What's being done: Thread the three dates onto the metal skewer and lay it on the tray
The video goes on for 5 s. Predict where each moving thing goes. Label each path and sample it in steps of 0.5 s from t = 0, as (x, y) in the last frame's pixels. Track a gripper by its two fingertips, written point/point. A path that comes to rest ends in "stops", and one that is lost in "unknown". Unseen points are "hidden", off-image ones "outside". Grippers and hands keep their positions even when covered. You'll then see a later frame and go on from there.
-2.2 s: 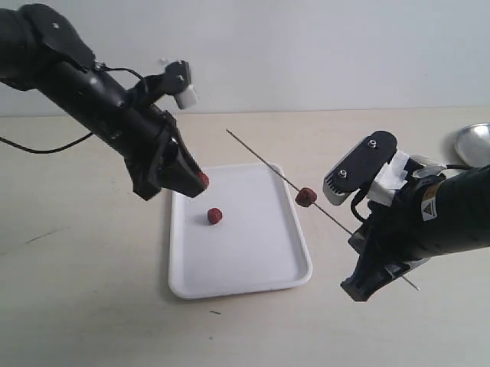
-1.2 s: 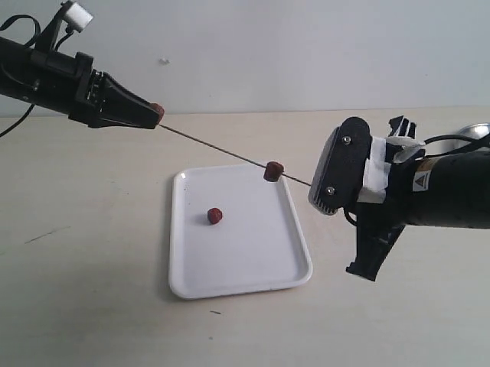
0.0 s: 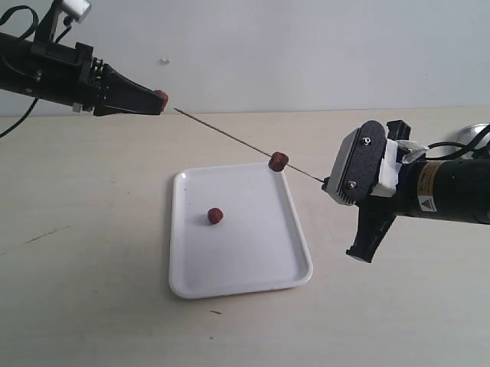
red date: (160, 99) (178, 103) (168, 97) (169, 96) (179, 99) (180, 98) (178, 97) (182, 102) (178, 98) (177, 94) (178, 100)
robot's left gripper: (162, 105)/(165, 109) (179, 110)/(183, 114) (172, 105)/(175, 108) (168, 93)/(172, 94) (183, 102)/(187, 104) (175, 105)/(179, 108) (176, 103)/(180, 105) (185, 114)/(189, 116) (172, 104)/(177, 106) (176, 100)/(181, 101) (180, 108)/(185, 111)

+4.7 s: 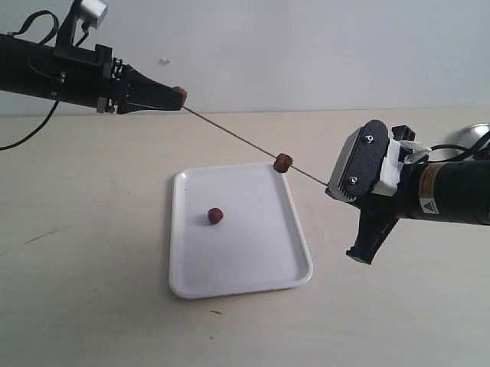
red date: (179, 96) (178, 102) (177, 107) (170, 108) (166, 104) (175, 105) (178, 111) (175, 113) (175, 110) (189, 114) (224, 127)
robot's left gripper: (181, 102)/(185, 103) (180, 110)/(184, 112) (179, 112)/(184, 114) (167, 113)/(171, 116) (168, 109)/(172, 111) (182, 111)/(186, 113) (179, 119)/(183, 122) (175, 120)/(179, 124) (177, 114)/(181, 118) (182, 116)/(186, 119) (231, 134)/(235, 140)

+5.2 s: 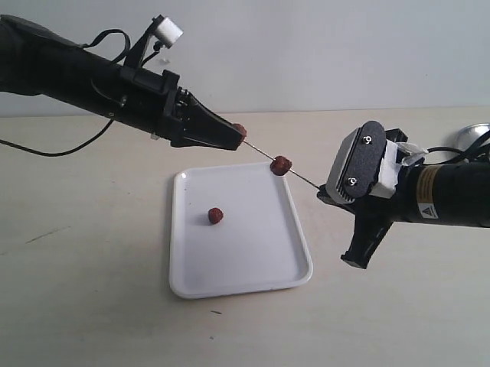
thin metal skewer: (277, 162) (273, 159) (269, 155) (280, 136) (302, 107) (300, 76) (328, 107) (346, 109) stops
red date: (280, 166) (278, 163) (275, 160) (287, 145) (309, 122) (307, 108) (336, 142) (354, 140) stops
red date: (238, 132) (230, 129) (222, 125) (239, 102) (275, 65) (287, 38) (332, 128) (348, 126) stops
robot's left gripper: (240, 140)/(244, 146) (245, 144)/(254, 161) (210, 121)/(221, 138) (169, 103)/(180, 115) (168, 105)/(179, 117) (166, 135)/(177, 151) (217, 198)/(232, 234) (201, 191)/(223, 219) (202, 195)/(220, 222) (207, 208)/(227, 232) (210, 212)/(227, 232)
robot's right gripper: (319, 193)/(320, 192) (321, 196)/(321, 195) (307, 183)/(308, 182) (320, 190)/(320, 189) (324, 152)/(325, 152) (305, 123)/(306, 123) (333, 157)/(335, 157) (352, 156)/(353, 156) stops

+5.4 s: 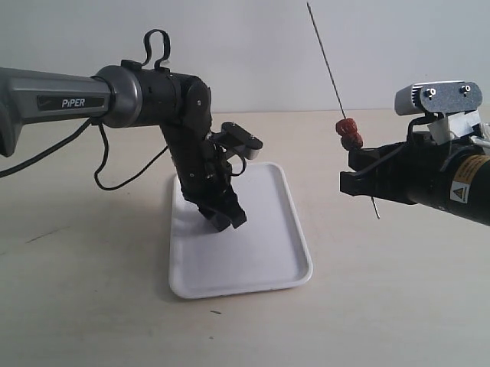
thin metal skewer: (343, 111) (343, 111) (343, 112) (327, 150) (308, 199) (304, 200) (304, 189) (306, 182) (308, 177) (310, 174) (304, 173)
red date: (351, 141) (351, 142) (351, 143) (349, 178) (345, 221) (341, 221) (336, 210) (336, 204) (340, 201) (341, 199) (336, 197)
red date: (346, 128) (346, 128) (346, 129) (340, 167) (332, 215) (328, 215) (324, 204) (325, 197) (328, 193) (329, 191) (324, 189)
red date: hidden hidden hidden hidden hidden hidden (194, 121) (199, 117) (207, 112) (214, 110) (225, 117)
robot's left gripper: (215, 216)/(227, 230) (217, 217)/(230, 230) (220, 219)/(229, 227) (214, 150)/(220, 146) (191, 136)/(197, 131) (191, 136)/(198, 130) (193, 129)/(200, 122) (215, 125)/(221, 118) (210, 116)/(216, 108) (219, 115)/(225, 107) (223, 118)/(230, 110)
robot's right gripper: (351, 158)/(352, 158) (351, 158)/(352, 158) (351, 158)/(352, 158) (342, 205)/(343, 204) (351, 245)/(351, 244) (338, 228)/(339, 226) (349, 216)/(349, 214) (339, 213)/(340, 212) (350, 208)/(350, 207) (347, 208)/(348, 207) (341, 207)/(341, 206)

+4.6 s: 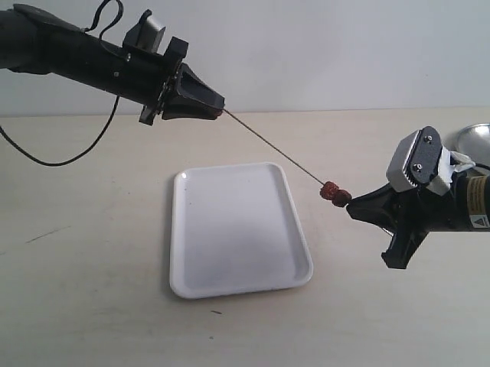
thin metal skewer: (309, 174) (303, 173) (300, 169) (297, 166) (302, 145) (306, 124) (299, 113) (274, 118) (276, 110) (278, 199) (276, 229)
red date: (341, 199) (335, 196) (332, 193) (328, 190) (328, 172) (328, 154) (317, 146) (287, 153) (283, 148) (283, 216) (279, 242)
red date: (329, 191) (322, 189) (319, 186) (315, 182) (317, 163) (319, 144) (309, 134) (280, 139) (279, 134) (279, 205) (276, 232)
red date: (216, 110) (227, 119) (241, 123) (239, 123) (250, 95) (262, 66) (262, 49) (246, 50) (260, 43) (258, 138) (258, 168)
robot's left gripper: (219, 115)/(225, 107) (231, 123)/(237, 115) (237, 140)/(258, 121) (236, 141)/(258, 122) (249, 122)/(268, 98) (215, 94)/(228, 71) (203, 106)/(215, 91) (200, 127)/(212, 118) (196, 136)/(205, 129) (194, 131)/(203, 122) (193, 126)/(202, 116)
robot's right gripper: (347, 208)/(348, 207) (340, 207)/(341, 206) (336, 204)/(337, 203) (332, 200)/(333, 199) (330, 198)/(331, 197) (342, 179)/(342, 178) (312, 158)/(313, 158) (295, 166)/(295, 166) (279, 165)/(280, 165) (282, 232)/(284, 232) (279, 259)/(281, 259)

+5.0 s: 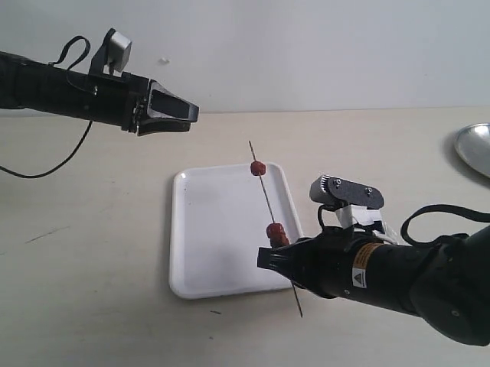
thin metal skewer: (276, 229) (274, 231) (273, 233) (272, 238) (271, 242) stops
red date: (279, 242) (278, 243) (276, 245) (275, 249) (273, 253) stops
red date: (276, 232) (274, 233) (273, 235) (271, 238) (270, 242) stops
red date: (258, 168) (257, 174) (256, 180) (256, 183) (256, 186) stops
robot's left gripper: (193, 126)/(202, 116) (191, 125)/(199, 115) (191, 123)/(200, 112) (191, 123)/(200, 112) (190, 128)/(198, 118) (186, 138)/(186, 138) (113, 116)/(113, 116) (20, 122)/(21, 122) outside outside outside
robot's right gripper: (279, 259)/(281, 259) (275, 255)/(276, 255) (277, 260)/(278, 260) (267, 259)/(288, 261) (267, 236)/(294, 233) (294, 156)/(324, 150) (306, 157)/(336, 151) (311, 162)/(337, 155) (353, 148)/(353, 148) outside outside

